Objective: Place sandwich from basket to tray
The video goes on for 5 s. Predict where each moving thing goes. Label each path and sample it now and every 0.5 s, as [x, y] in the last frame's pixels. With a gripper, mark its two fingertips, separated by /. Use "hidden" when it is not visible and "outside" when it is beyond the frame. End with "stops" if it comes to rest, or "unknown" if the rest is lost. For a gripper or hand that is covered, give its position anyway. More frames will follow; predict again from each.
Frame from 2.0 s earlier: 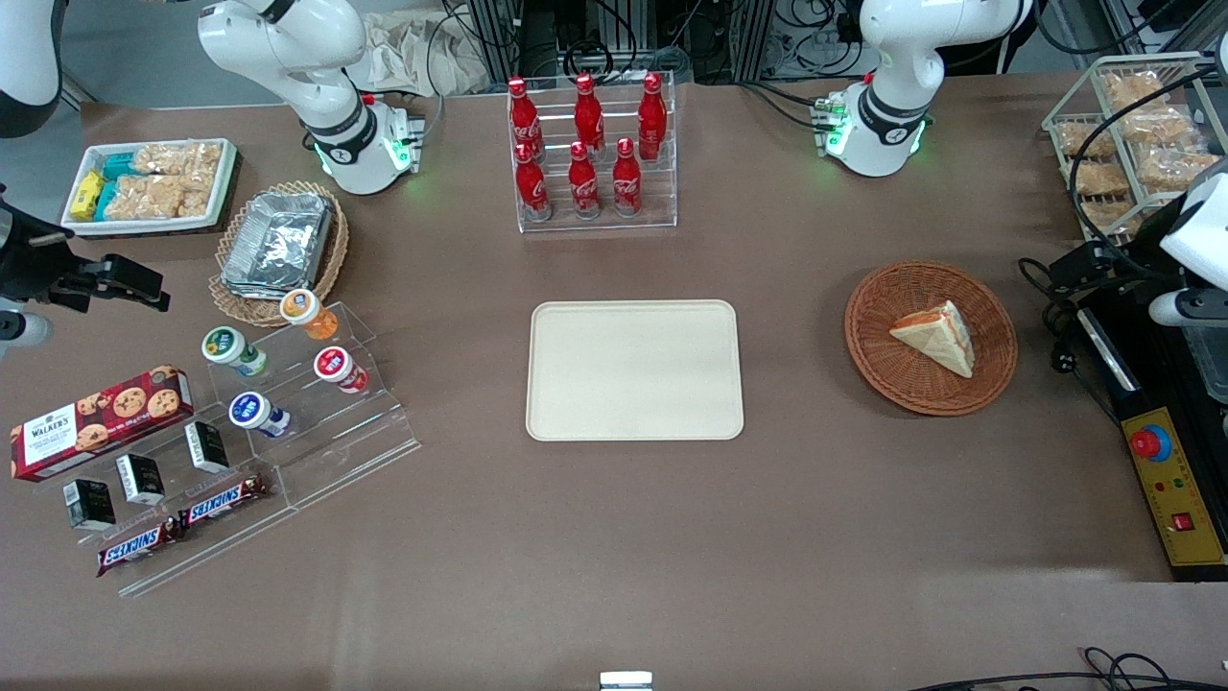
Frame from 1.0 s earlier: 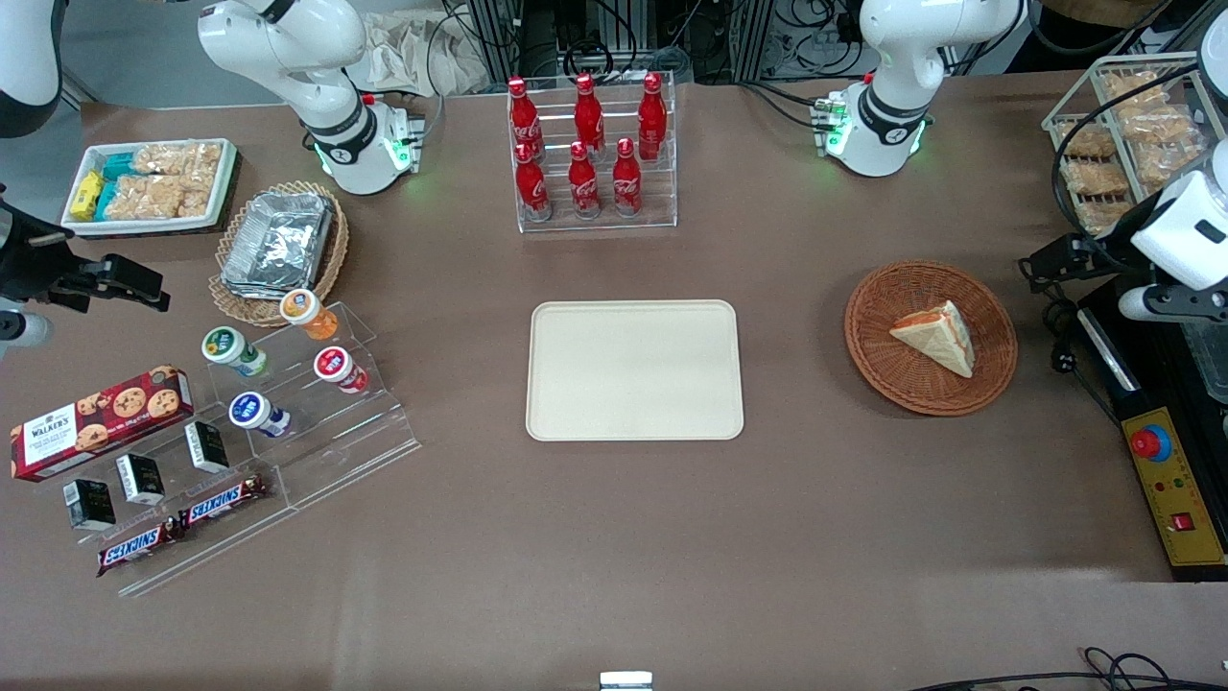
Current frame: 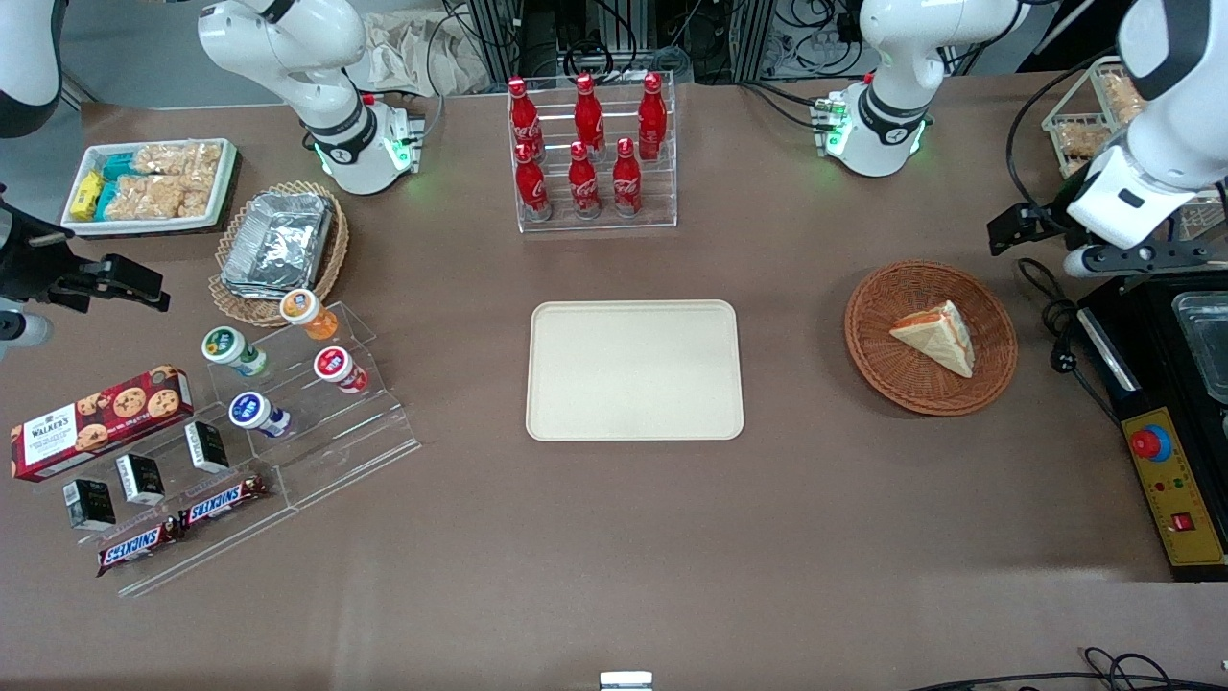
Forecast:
triangular sandwich: [938, 338] [938, 338] [938, 338] [938, 338] [938, 338] [938, 338] [940, 339] [947, 338] [947, 339] [942, 340] [845, 339]
gripper: [993, 250]/[1061, 245] [976, 260]/[1032, 239] [949, 286]/[991, 257] [938, 314]/[966, 278] [926, 338]/[944, 299] [921, 343]/[938, 304] [924, 340]/[932, 320] [931, 333]/[936, 321] [947, 323]/[956, 313] [929, 321]/[943, 312] [831, 313]/[847, 307]

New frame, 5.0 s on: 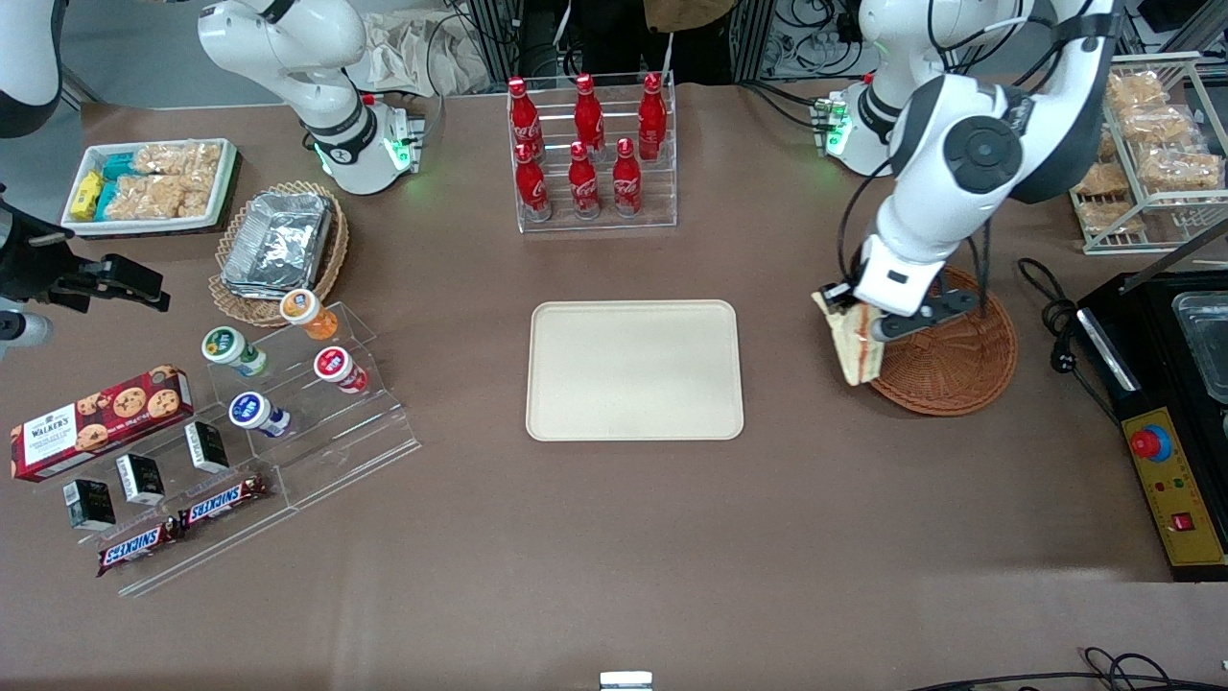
triangular sandwich: [852, 338] [758, 351] [725, 363] [712, 368] stops
gripper: [839, 313]/[854, 307] [742, 320]/[758, 316] [715, 333]/[731, 332] [705, 346]/[721, 344] [695, 348]/[723, 344] [691, 356]/[741, 347] [718, 347]/[773, 333] [829, 339]/[892, 333] [973, 314]/[1044, 318] [1060, 286]/[1141, 288] [1064, 291]/[1144, 293]

